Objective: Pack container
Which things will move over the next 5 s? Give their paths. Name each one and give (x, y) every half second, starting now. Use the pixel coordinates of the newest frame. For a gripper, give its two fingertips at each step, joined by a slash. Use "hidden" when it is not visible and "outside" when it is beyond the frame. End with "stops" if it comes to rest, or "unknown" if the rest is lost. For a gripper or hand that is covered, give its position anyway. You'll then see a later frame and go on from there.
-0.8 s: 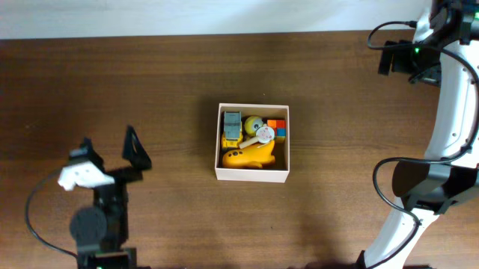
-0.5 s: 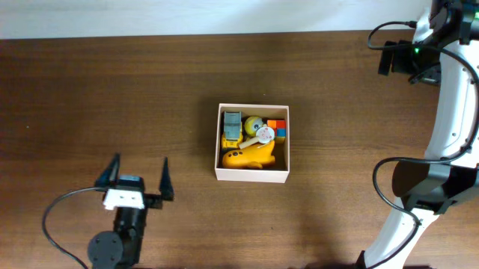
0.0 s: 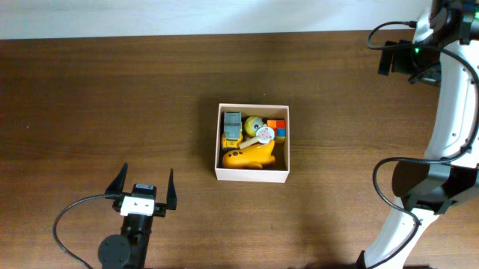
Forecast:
robot's right gripper: (379, 70)/(420, 78) (379, 70)/(420, 78) (379, 70)/(420, 78) (360, 70)/(407, 72) (352, 105)/(397, 102) (325, 156)/(364, 146) (322, 171)/(359, 162) stops

